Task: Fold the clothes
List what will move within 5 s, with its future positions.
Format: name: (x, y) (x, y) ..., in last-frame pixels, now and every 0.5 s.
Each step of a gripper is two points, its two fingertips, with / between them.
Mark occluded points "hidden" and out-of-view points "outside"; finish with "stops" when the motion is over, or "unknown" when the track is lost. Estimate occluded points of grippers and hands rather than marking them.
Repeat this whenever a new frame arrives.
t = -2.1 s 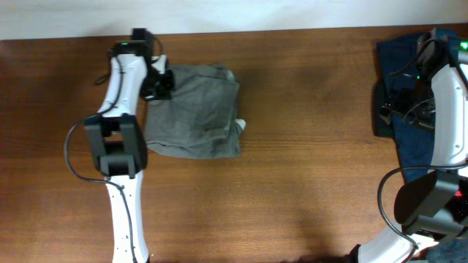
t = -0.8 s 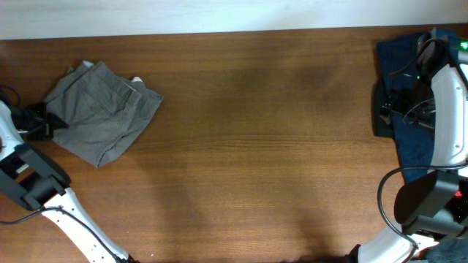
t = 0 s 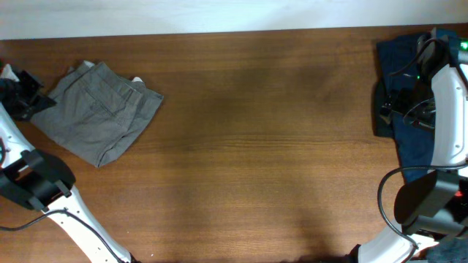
folded grey shorts: (99, 113) (99, 113) (99, 113) (99, 113) (99, 113) (100, 110) (98, 92) (96, 80) (94, 76) (93, 72) (93, 72)
robot's left gripper: (57, 101)/(57, 101) (30, 112)/(30, 112) (84, 162)/(84, 162) (88, 175)/(88, 175) (93, 173)/(93, 173) (103, 158)/(103, 158) (113, 137)/(113, 137) (117, 118)/(117, 118) (115, 107)/(115, 107) (115, 105)/(115, 105) (113, 102)/(113, 102)

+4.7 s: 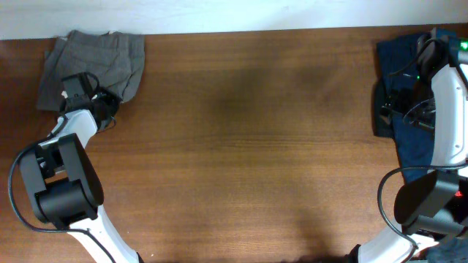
robot's left gripper: (114, 103)/(114, 103) (114, 103)/(114, 103) (114, 111)/(117, 109) (82, 71)/(84, 69) (100, 54)/(101, 53) (124, 69)/(124, 69) (100, 50)/(120, 42) (65, 69)/(105, 53) (94, 89)/(140, 94) (148, 127)/(188, 155) (141, 129)/(186, 149)

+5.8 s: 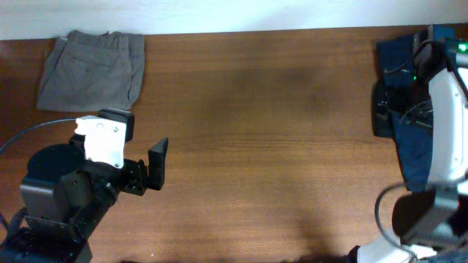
robot's left gripper: (116, 129)/(166, 141) (115, 129)/(166, 140) (116, 129)/(166, 140) (116, 130)/(166, 141) (116, 130)/(166, 141) (116, 130)/(166, 141) (116, 130)/(166, 141) (116, 130)/(166, 141) (116, 130)/(166, 141) (117, 131)/(166, 142) (126, 137)/(171, 146)
robot's right gripper: (386, 118)/(428, 133) (404, 123)/(457, 144) (428, 158)/outside (387, 157)/(431, 173) (353, 155)/(385, 163) (346, 151)/(377, 159) (343, 151)/(376, 157) (338, 155)/(372, 161) stops

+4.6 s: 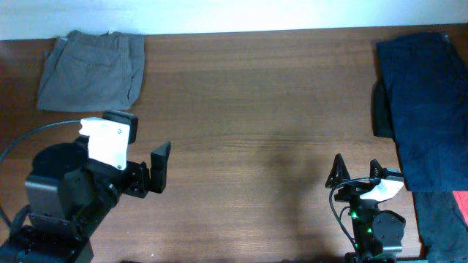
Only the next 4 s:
robot's left gripper: (120, 133)/(169, 144) (127, 139)/(171, 147) (121, 157)/(163, 160) (115, 163)/(157, 164) (111, 168)/(151, 166) stops

